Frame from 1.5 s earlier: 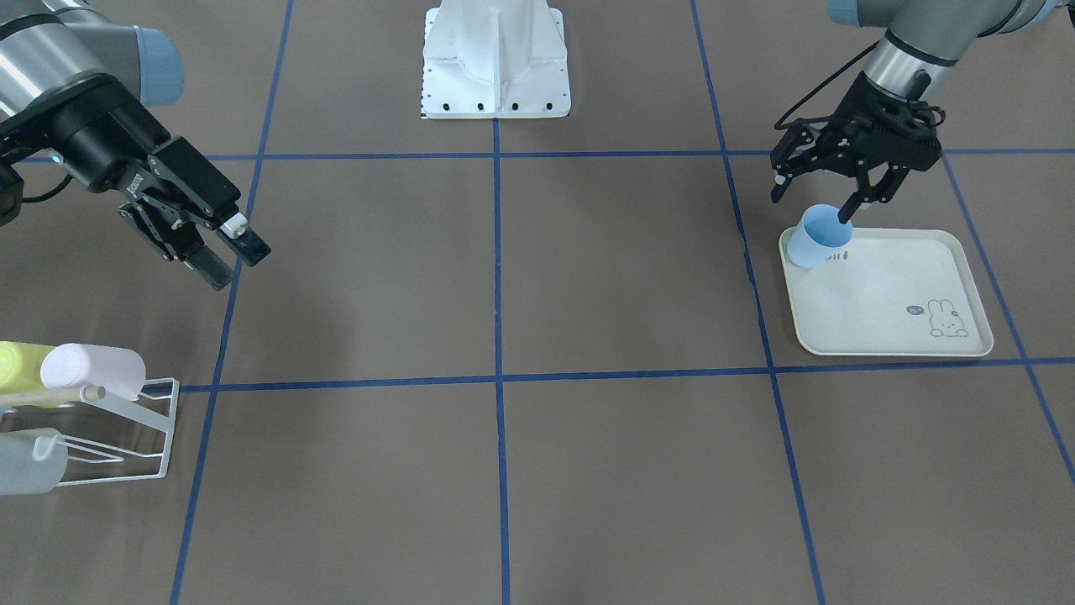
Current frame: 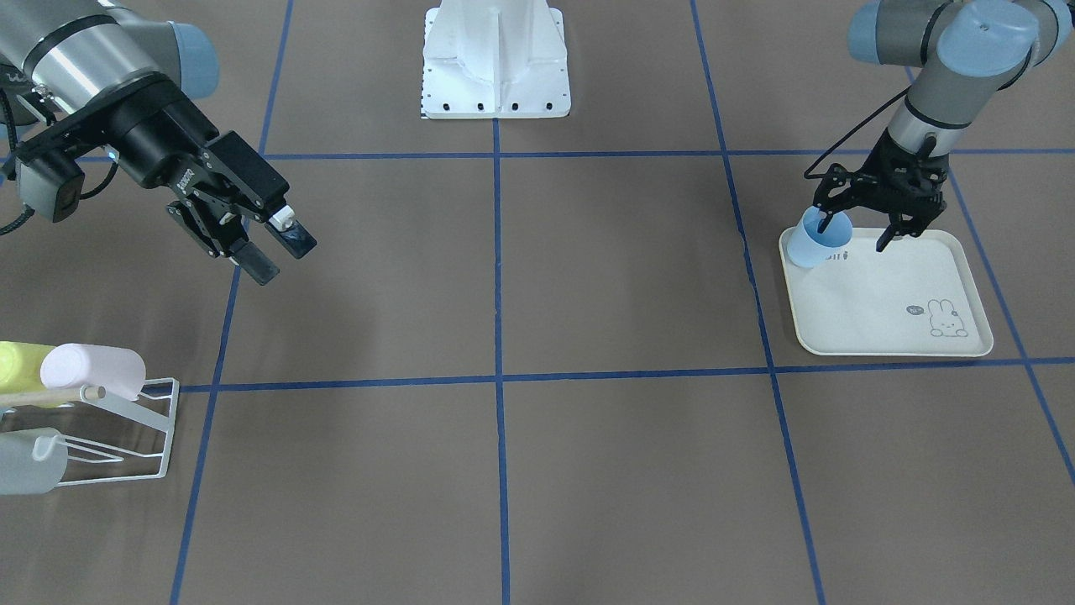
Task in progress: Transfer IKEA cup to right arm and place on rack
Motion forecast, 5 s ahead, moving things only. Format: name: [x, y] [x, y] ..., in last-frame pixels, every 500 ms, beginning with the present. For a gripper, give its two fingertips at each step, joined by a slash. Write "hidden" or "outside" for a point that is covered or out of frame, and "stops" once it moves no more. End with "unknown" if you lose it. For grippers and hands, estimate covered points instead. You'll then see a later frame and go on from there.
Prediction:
light blue plastic cup: [818, 235] [818, 235] [818, 235] [818, 236] [817, 236] [816, 237] [849, 239] [883, 240] [868, 289] [847, 344] [770, 349]
robot's left gripper: [870, 248]/[817, 231] [867, 250]/[818, 234] [859, 251]/[822, 238] [857, 252]/[823, 241] [853, 252]/[825, 242] [848, 251]/[830, 245] [844, 243]/[843, 243] [902, 236]/[901, 235] [940, 272]/[938, 272] [889, 321]/[887, 321] [795, 328]/[795, 328]

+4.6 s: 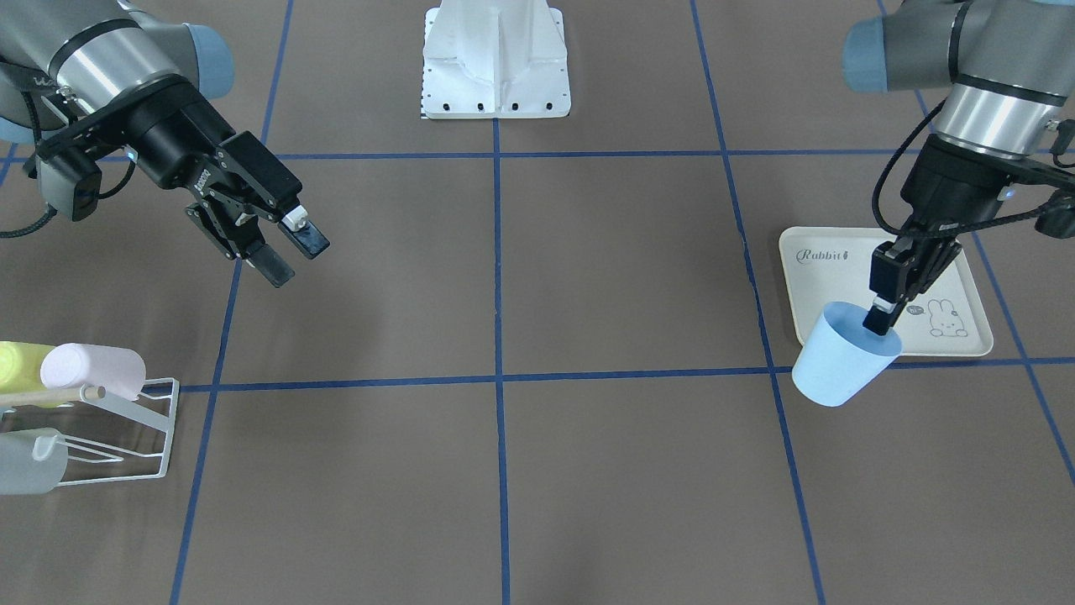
light blue plastic cup: [843, 355] [754, 347] [702, 314] [659, 274] [600, 234] [535, 195] [511, 199] [490, 195] [471, 182] [465, 175] [464, 174]
robot's left gripper: [873, 327]/[872, 327] [774, 324]/[774, 325] [687, 308]/[687, 308] [658, 270]/[659, 270] [578, 209]/[579, 209] [536, 191]/[537, 191] [512, 202]/[513, 202] [491, 191]/[492, 191] [475, 181]/[476, 180] [471, 177]/[471, 176] [464, 173]/[479, 167]
robot's right gripper: [323, 253]/[290, 280] [332, 246]/[301, 275] [412, 221]/[382, 256] [458, 181]/[435, 224] [466, 173]/[444, 216] [469, 175]/[447, 216] [472, 175]/[449, 217] [472, 176]/[449, 217] [472, 177]/[449, 218] [472, 179]/[450, 218] [474, 189]/[457, 218]

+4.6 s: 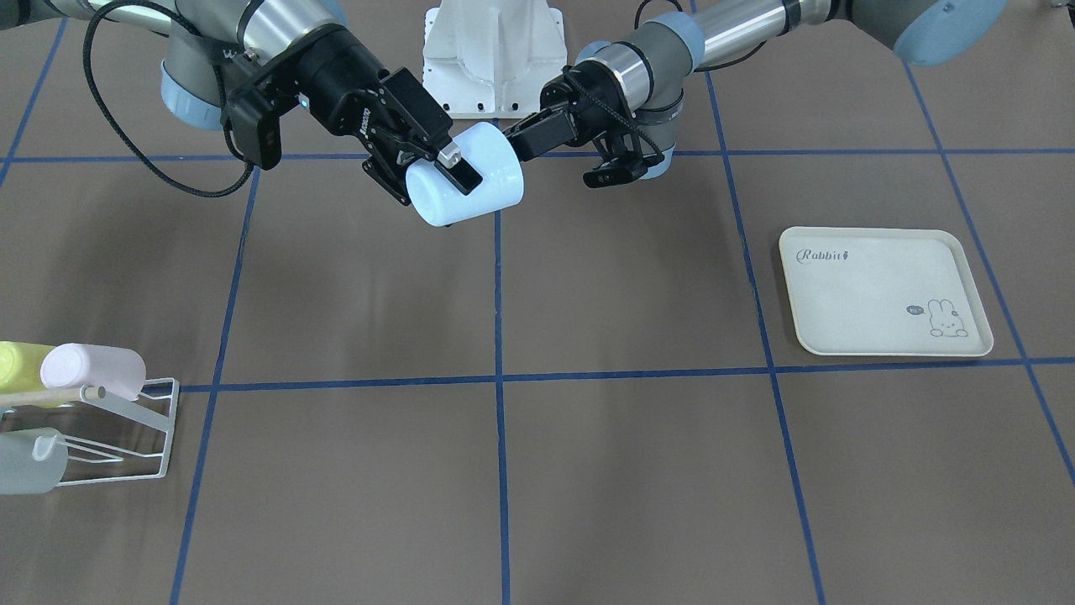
light blue plastic cup: [465, 175] [464, 174] [406, 220] [295, 311] [184, 402] [107, 449] [57, 463] [17, 472] [21, 464] [26, 457] [53, 453]
robot's left gripper: [470, 175]/[471, 175] [463, 173]/[485, 163] [467, 172]/[503, 151] [476, 178]/[509, 151] [493, 190]/[523, 160] [498, 194]/[526, 164] [499, 196]/[524, 163] [499, 196]/[524, 163] [502, 196]/[527, 163] stops
robot's right gripper: [473, 181]/[451, 219] [474, 188]/[457, 218] [452, 201]/[436, 231] [360, 294]/[342, 319] [218, 424]/[190, 431] [75, 491]/[23, 480] outside outside [10, 496]/outside [28, 486]/outside [56, 478]/outside

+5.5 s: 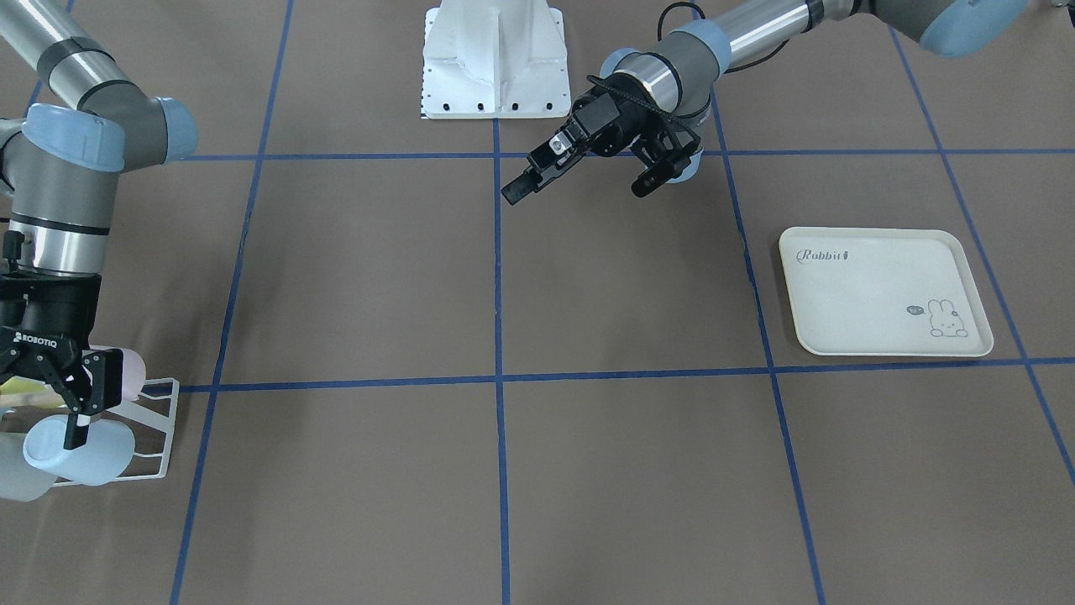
robot's left gripper: [506, 198]/[530, 166] [513, 201]/[529, 161] [592, 224]/[581, 179] [747, 270]/[696, 232] [935, 309]/[856, 286] outside/[1000, 301] outside/[1073, 316] outside outside outside outside
robot's right gripper: [70, 448]/outside [68, 409]/outside outside outside outside outside outside outside outside outside outside

